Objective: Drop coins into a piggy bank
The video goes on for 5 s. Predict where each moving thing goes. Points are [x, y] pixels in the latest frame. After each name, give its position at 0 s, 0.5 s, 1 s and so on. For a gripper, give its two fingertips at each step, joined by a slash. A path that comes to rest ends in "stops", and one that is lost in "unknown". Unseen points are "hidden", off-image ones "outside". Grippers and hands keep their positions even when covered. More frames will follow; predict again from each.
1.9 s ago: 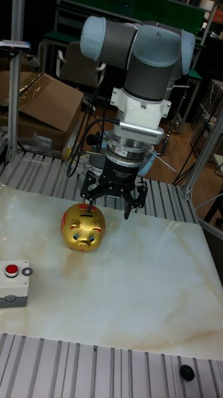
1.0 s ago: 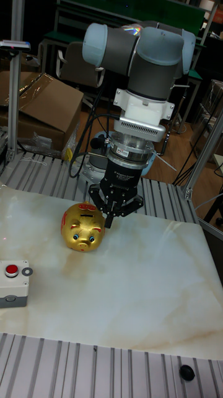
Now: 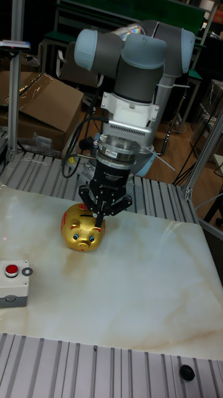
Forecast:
black two-finger gripper: [97, 226]/[99, 227] [92, 227]/[95, 228] [91, 228]/[94, 229] [91, 227]/[94, 228] [91, 227]/[94, 227] [91, 226]/[94, 226] [82, 238]/[84, 239] [67, 253]/[69, 253] [55, 266]/[58, 266] [43, 279]/[46, 279] [44, 279]/[47, 279]

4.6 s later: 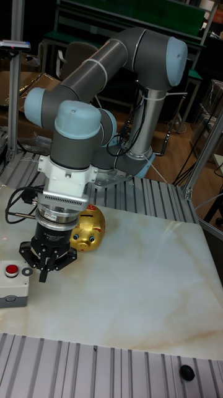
black two-finger gripper: [40, 282]/[44, 282] [45, 278]/[48, 278] [49, 274]/[51, 275] [51, 270]/[54, 271] [49, 268]/[52, 269] [46, 267]/[49, 268] [44, 265]/[46, 266] [43, 266]/[45, 267] [41, 267]/[44, 268] [40, 268]/[43, 269] [35, 268]/[43, 270]

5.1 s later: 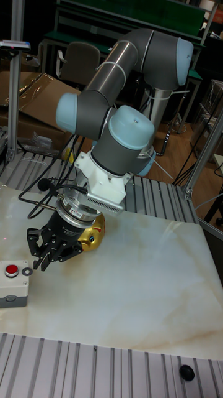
black two-finger gripper: [35, 268]/[43, 270] [33, 268]/[43, 271] [30, 268]/[43, 272] [29, 268]/[43, 273] [27, 271]/[44, 275] [26, 272]/[42, 276] [25, 272]/[40, 276] [24, 272]/[39, 276] [24, 272]/[38, 275] [23, 272]/[37, 275] [23, 272]/[35, 275]

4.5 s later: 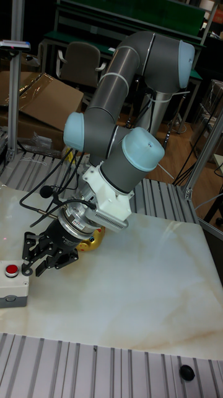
metal washer coin: [27, 271] [27, 271] [27, 271] [26, 271] [24, 272] [22, 272] [22, 271] [21, 271] [19, 271] [19, 271] [25, 268]
black two-finger gripper: [23, 272]/[37, 275] [23, 272]/[35, 275] [23, 272]/[33, 275] [22, 272]/[31, 274] [23, 272]/[29, 274] [24, 272]/[28, 274] [25, 271]/[27, 272] [23, 270]/[25, 272] [21, 269]/[23, 271] [20, 268]/[23, 270] [26, 266]/[28, 267]

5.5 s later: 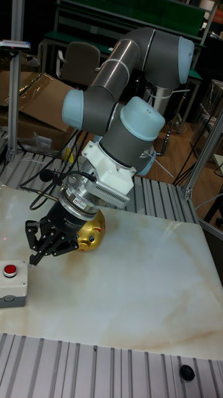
metal washer coin: [31, 265] [45, 251] [59, 238] [70, 230] [80, 221] [87, 218] [90, 221] [94, 221] [99, 221] [95, 211] [92, 208]
black two-finger gripper: [31, 263]/[34, 264] [46, 249]/[48, 250] [59, 236]/[62, 237] [70, 228]/[72, 228] [80, 219]/[82, 219] [87, 216]/[88, 215] [90, 219]/[91, 218] [94, 219]/[95, 218] [99, 219]/[99, 218] [96, 209]/[96, 208] [92, 206]/[93, 204]

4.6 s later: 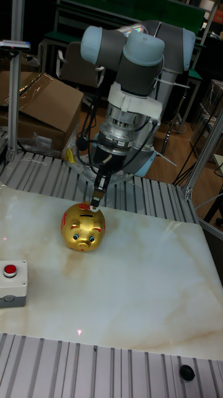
metal washer coin: [94, 208] [91, 207] [89, 207] [88, 207] [88, 208] [88, 210] [87, 211] [87, 212] [86, 213] stops
black two-finger gripper: [94, 206]/[95, 205] [92, 205]/[92, 204] [89, 205]/[90, 204] [88, 205]/[89, 204] [88, 207]/[89, 206] [88, 208]/[88, 207] [88, 209]/[88, 208] [87, 210]/[87, 209] [87, 211]/[87, 210] stops

